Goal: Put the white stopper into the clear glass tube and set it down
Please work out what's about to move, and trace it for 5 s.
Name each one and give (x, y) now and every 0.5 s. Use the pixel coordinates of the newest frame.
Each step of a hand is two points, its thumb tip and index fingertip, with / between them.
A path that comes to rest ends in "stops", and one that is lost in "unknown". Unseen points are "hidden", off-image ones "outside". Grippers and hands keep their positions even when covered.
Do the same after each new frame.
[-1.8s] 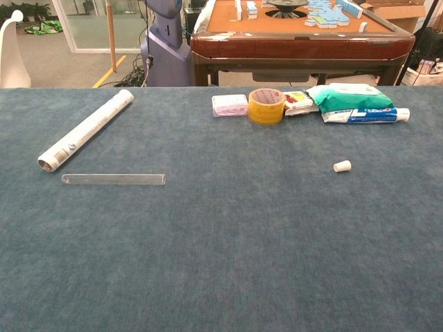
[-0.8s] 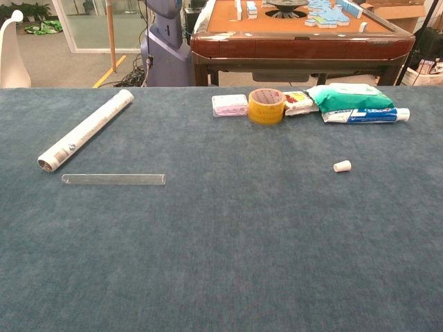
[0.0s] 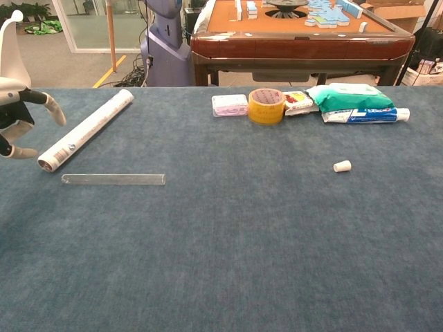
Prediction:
left hand: (36, 154)/(64, 124) (34, 154)/(61, 123) (31, 155)/(58, 124) (28, 157)/(55, 125) (28, 159)/(56, 127) (29, 161)/(57, 130) (31, 161)/(58, 131) (40, 159)/(68, 128) (35, 159)/(62, 128) (30, 159)/(57, 128) (26, 160)/(53, 128)
right hand: outside outside (431, 124)/(411, 132) (405, 143)/(373, 154) (385, 152)/(356, 162) (372, 152)/(344, 162) (378, 137)/(346, 146) (387, 129)/(373, 129) (365, 146)/(360, 133) (351, 156)/(346, 139) (343, 161)/(338, 145)

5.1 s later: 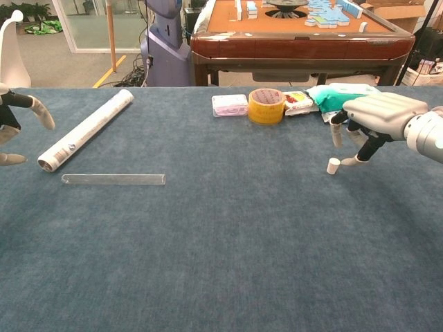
white stopper: (334, 166) (334, 166) (334, 166) (334, 166) (334, 166) (356, 133) (396, 91) (435, 70) (442, 78) hidden hidden
left hand: (25, 160)/(53, 129) (25, 161)/(52, 130) (23, 162)/(51, 131) (22, 162)/(49, 131) (21, 161)/(48, 131) (33, 156)/(60, 128) (58, 157)/(85, 131) (91, 170)/(110, 150) (106, 181)/(116, 166) (112, 186)/(120, 174) (114, 182)/(122, 175)
right hand: (342, 163)/(338, 146) (339, 167)/(336, 151) (335, 170)/(333, 155) (333, 170)/(332, 157) (333, 169)/(332, 159) (355, 135)/(354, 125) (396, 92)/(396, 81) (437, 70)/(437, 59) outside outside outside

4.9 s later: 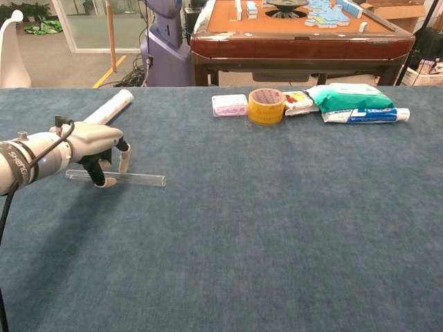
white stopper: hidden hidden hidden hidden (392, 51) (310, 34) (268, 41) (252, 44) (241, 45) (232, 50) (225, 55)
clear glass tube: (116, 178) (113, 179) (111, 176) (115, 153) (133, 129) (160, 121) (177, 112) (185, 107) (191, 102) (194, 102) (188, 103)
left hand: (115, 182)/(123, 174) (112, 184)/(119, 177) (110, 183)/(116, 176) (114, 160)/(119, 153) (130, 138)/(136, 130) (158, 131)/(162, 123) (176, 122)/(178, 115) (184, 116)/(185, 109) (190, 112)/(191, 105) (193, 111)/(195, 104) (187, 111)/(188, 104)
right hand: outside outside outside outside (394, 49)/(394, 39) (313, 33)/(312, 22) (270, 40)/(269, 29) (253, 43)/(252, 33) (242, 45)/(242, 34) (233, 49)/(233, 38) (226, 55)/(226, 44)

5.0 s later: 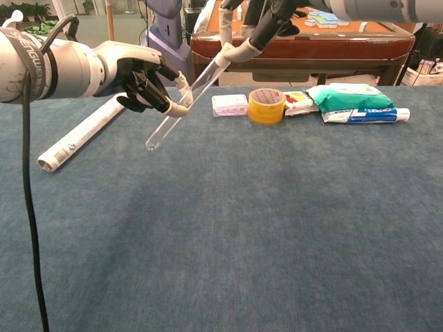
white stopper: (225, 55) (224, 58) (224, 59) (227, 61) (230, 69) (214, 87) (193, 118) (180, 153) (180, 174) (184, 188) (187, 190)
clear glass tube: (188, 103) (186, 107) (185, 108) (185, 106) (182, 107) (164, 114) (144, 130) (130, 150) (131, 167) (135, 181) (137, 182)
left hand: (187, 111)/(188, 104) (187, 113)/(189, 107) (187, 114)/(189, 107) (187, 113)/(189, 106) (185, 114)/(187, 107) (167, 121)/(169, 113) (145, 137)/(149, 129) (132, 157)/(136, 149) (134, 173)/(137, 165) (137, 186)/(141, 178) (141, 182)/(156, 158)
right hand: (226, 55)/(226, 44) (224, 59)/(225, 48) (224, 60)/(224, 49) (226, 63)/(220, 53) (228, 64)/(217, 50) (258, 30)/(246, 19) outside outside outside outside outside

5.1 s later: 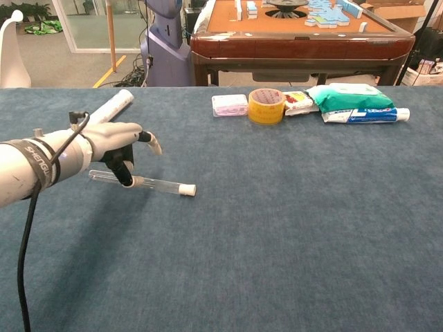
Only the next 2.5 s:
left hand: (142, 181)/(160, 153) (84, 116)/(105, 86) outside outside outside outside

